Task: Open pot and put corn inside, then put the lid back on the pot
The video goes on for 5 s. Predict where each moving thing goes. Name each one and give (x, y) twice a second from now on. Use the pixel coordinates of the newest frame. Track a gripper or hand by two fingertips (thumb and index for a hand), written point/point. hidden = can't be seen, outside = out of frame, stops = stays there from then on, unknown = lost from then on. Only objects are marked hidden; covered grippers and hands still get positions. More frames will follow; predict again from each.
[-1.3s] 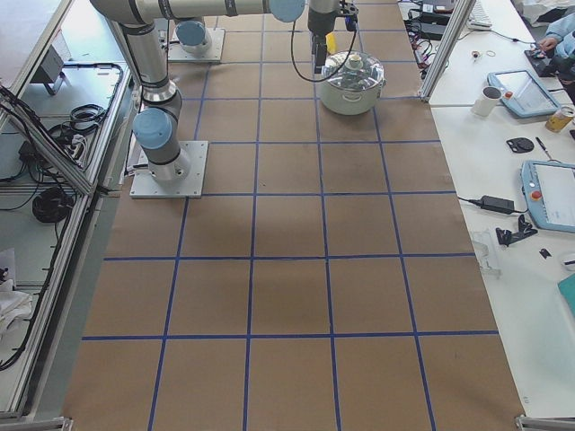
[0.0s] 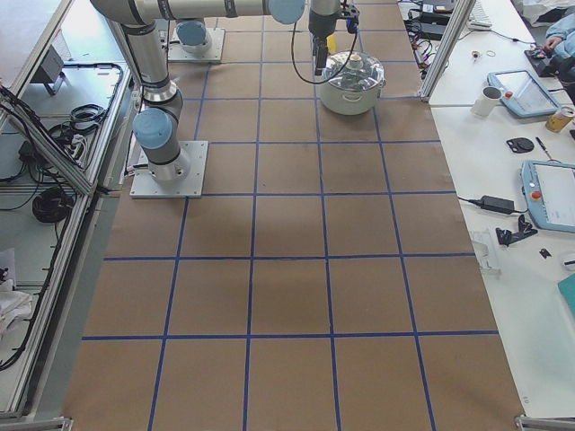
robot's left gripper: outside outside (343, 4)/(325, 8) (340, 19)/(322, 21) (337, 32)/(320, 32) (337, 37)/(320, 38) (334, 39)/(322, 39) (334, 32)/(325, 33) (338, 10)/(330, 12) outside outside
robot's right gripper: (316, 57)/(318, 75) (317, 58)/(319, 76) (318, 58)/(320, 77) (318, 59)/(320, 77) (318, 59)/(320, 77) (318, 59)/(320, 77) (318, 58)/(320, 76) (333, 55)/(335, 74) (347, 47)/(348, 66) (354, 46)/(354, 65) (358, 46)/(357, 65)

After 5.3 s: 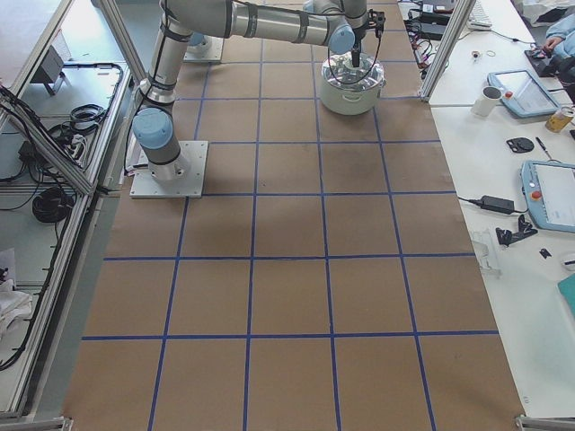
glass pot lid: (353, 69) (352, 68) (352, 66) (351, 66) (346, 84) (343, 98) (341, 105) (339, 109) (339, 109) (342, 99) (347, 84)
robot's left gripper: outside outside outside outside outside (355, 1)/(347, 4) (361, 27)/(354, 31) (360, 52)/(352, 55) (361, 58)/(348, 63) (366, 40)/(344, 50) outside/(339, 1)
robot's right gripper: (357, 48)/(356, 67) (355, 55)/(355, 68) (355, 56)/(355, 66) (353, 49)/(354, 59) (353, 62)/(354, 73) (346, 83)/(347, 94) (345, 90)/(346, 102) (344, 91)/(345, 103) (343, 91)/(344, 103) (342, 91)/(343, 102) (347, 73)/(348, 84)

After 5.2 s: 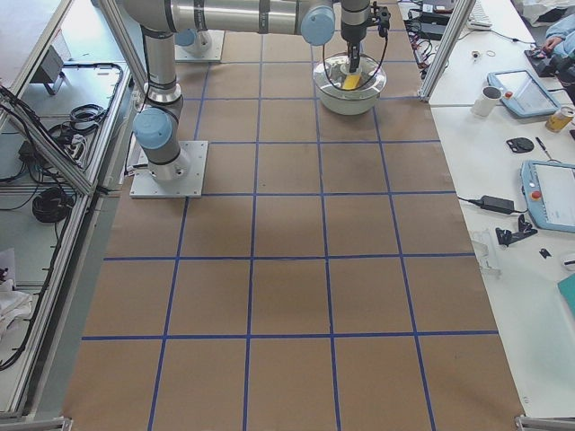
glass pot lid: (349, 77) (354, 57) (354, 56) (355, 55) (352, 58) (348, 64) stops
person's hand: (544, 47)/(543, 49) (544, 47)/(543, 49) (544, 47)/(543, 49) (544, 47)/(543, 49) (544, 47)/(543, 49) (545, 47)/(543, 49) (545, 46)/(543, 49) (545, 45)/(543, 48) (545, 44)/(543, 46) (546, 39)/(543, 41) (547, 33)/(543, 36)
robot's left gripper: outside outside outside outside/(325, 3) outside/(316, 5) outside/(316, 4) outside outside outside/(312, 1) outside/(310, 5) outside/(310, 5)
robot's right gripper: (351, 62)/(352, 74) (355, 44)/(356, 55) (357, 43)/(357, 54) (356, 41)/(355, 53) (356, 44)/(355, 56) (351, 50)/(350, 61) (352, 51)/(351, 62) stops

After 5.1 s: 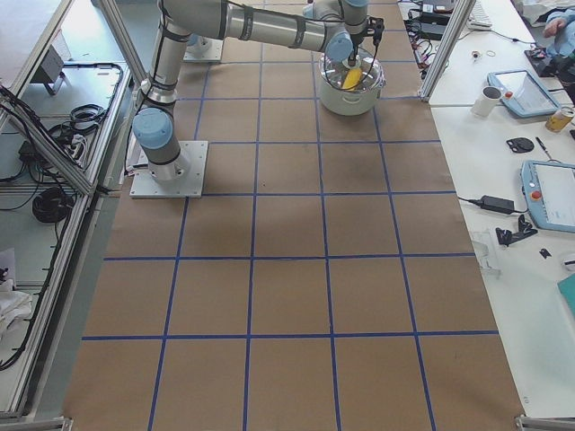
person's hand: (547, 32)/(544, 35) (552, 29)/(549, 30) (556, 27)/(553, 26) outside outside outside outside outside outside outside outside
robot's left gripper: outside/(309, 5) outside/(309, 5) outside/(309, 4) outside/(311, 6) outside/(309, 1) outside outside outside outside stops
robot's right gripper: (354, 55)/(352, 66) (354, 55)/(352, 66) (355, 54)/(354, 65) (356, 55)/(354, 66) (355, 54)/(354, 66) (355, 52)/(353, 67) (354, 44)/(353, 64) (339, 53)/(340, 73) (318, 49)/(317, 69) (315, 45)/(315, 64) (315, 50)/(315, 68)

